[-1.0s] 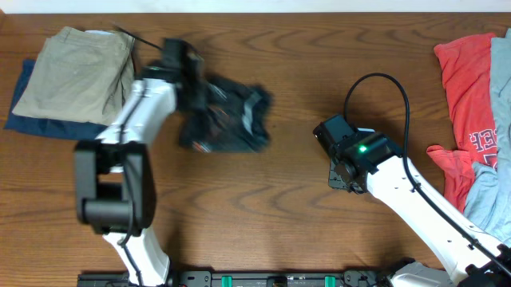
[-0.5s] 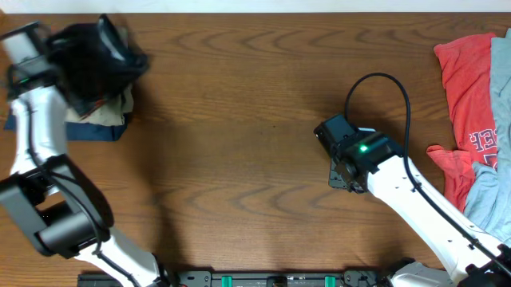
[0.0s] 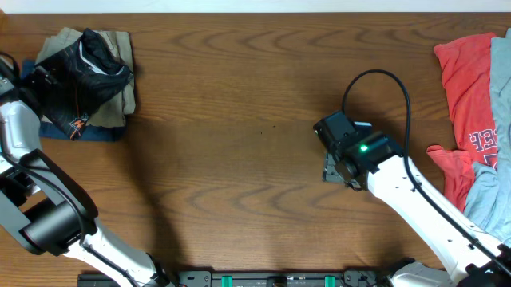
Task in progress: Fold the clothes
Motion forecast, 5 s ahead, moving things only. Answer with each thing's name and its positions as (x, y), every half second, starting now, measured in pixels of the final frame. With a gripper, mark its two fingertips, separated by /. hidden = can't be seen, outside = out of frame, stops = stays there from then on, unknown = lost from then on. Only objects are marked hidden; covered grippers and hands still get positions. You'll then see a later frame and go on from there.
robot's left gripper: (18, 106)/(48, 81) (113, 75)/(149, 65) (167, 142)/(204, 138) (154, 139)/(196, 137) (134, 159)/(182, 162) (135, 166)/(182, 168) stops
robot's right gripper: (334, 168)/(365, 172) (338, 136)/(376, 148) (371, 160)/(409, 173) (385, 154)/(427, 162) (387, 176)/(431, 182) (385, 181)/(429, 186) (377, 167)/(424, 162) (369, 159)/(414, 153) (365, 163)/(408, 157) stops

